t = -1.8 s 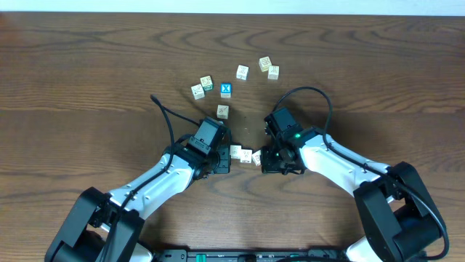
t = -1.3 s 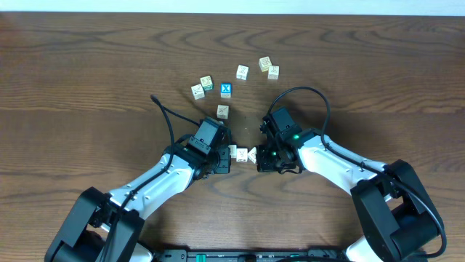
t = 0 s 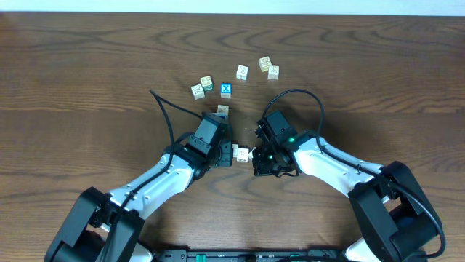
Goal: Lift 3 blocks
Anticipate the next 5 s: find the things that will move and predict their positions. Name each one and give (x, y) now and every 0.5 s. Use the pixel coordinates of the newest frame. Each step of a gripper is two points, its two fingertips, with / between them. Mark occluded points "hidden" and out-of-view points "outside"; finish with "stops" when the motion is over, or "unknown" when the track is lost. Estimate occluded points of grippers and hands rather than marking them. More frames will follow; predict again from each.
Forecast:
robot's right gripper: (258, 168)/(258, 168) (258, 168)/(258, 168) (247, 173)/(247, 173) (244, 167)/(244, 167) (244, 164)/(244, 164) (243, 162)/(243, 162) (243, 161)/(243, 161) (252, 168)/(252, 168) (261, 171)/(261, 171) (264, 162)/(264, 162) (262, 156)/(262, 156)

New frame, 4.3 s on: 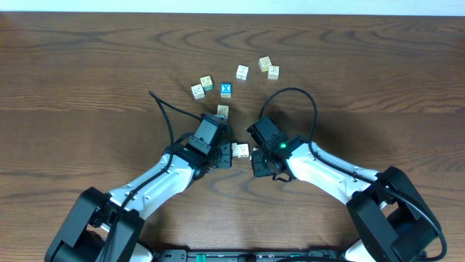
robot's right gripper: (264, 166)/(264, 166) (262, 157)/(262, 157) (267, 154)/(267, 154) (271, 163)/(271, 163) (262, 164)/(262, 164) (259, 163)/(259, 163) (256, 164)/(256, 164) (253, 161)/(253, 161) (252, 160)/(252, 160) (256, 165)/(256, 165) (269, 162)/(269, 162)

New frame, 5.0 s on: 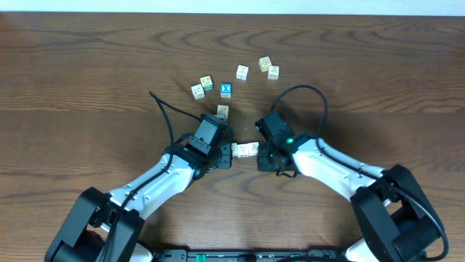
robot's left gripper: (222, 151)/(223, 151) (219, 144)/(220, 144) (222, 136)/(223, 136) (215, 127)/(216, 127) (219, 129)/(220, 129) (222, 136)/(223, 136) (225, 135)/(226, 135) (223, 132)/(225, 132) (220, 139)/(221, 139) (222, 140)/(223, 140) (225, 143)/(226, 143)
robot's right gripper: (269, 162)/(269, 162) (281, 154)/(281, 154) (281, 152)/(281, 152) (281, 152)/(281, 152) (281, 152)/(281, 152) (282, 152)/(282, 152) (282, 152)/(282, 152) (282, 152)/(282, 152) (271, 150)/(271, 150) (264, 150)/(264, 150) (261, 151)/(261, 151)

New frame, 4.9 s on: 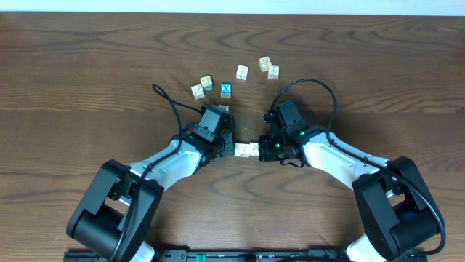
robot's right gripper: (261, 151)/(261, 151) (261, 153)/(261, 153) (273, 145)/(273, 145) (271, 129)/(271, 129) (263, 133)/(263, 133) (260, 139)/(260, 139) (261, 140)/(261, 140) (261, 140)/(261, 140) (259, 140)/(259, 140) (257, 141)/(257, 141) (274, 148)/(274, 148)

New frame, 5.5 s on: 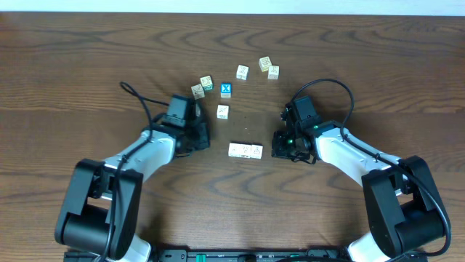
white wooden block: (256, 152) (256, 152) (255, 152) (250, 152) stops
robot's left gripper: (202, 139)/(203, 139) (211, 149)/(212, 149) (214, 145)/(214, 145) (214, 144)/(215, 144) (211, 146)/(212, 146) (210, 143)/(211, 143) (212, 146)/(213, 146) (220, 149)/(221, 149) stops
robot's right gripper: (275, 150)/(275, 150) (268, 152)/(268, 152) (264, 149)/(264, 149) (256, 150)/(256, 150) (256, 151)/(256, 151) (257, 153)/(257, 153) (257, 153)/(257, 153) (256, 155)/(256, 155) (254, 156)/(254, 156) (253, 153)/(253, 153) (253, 152)/(253, 152)

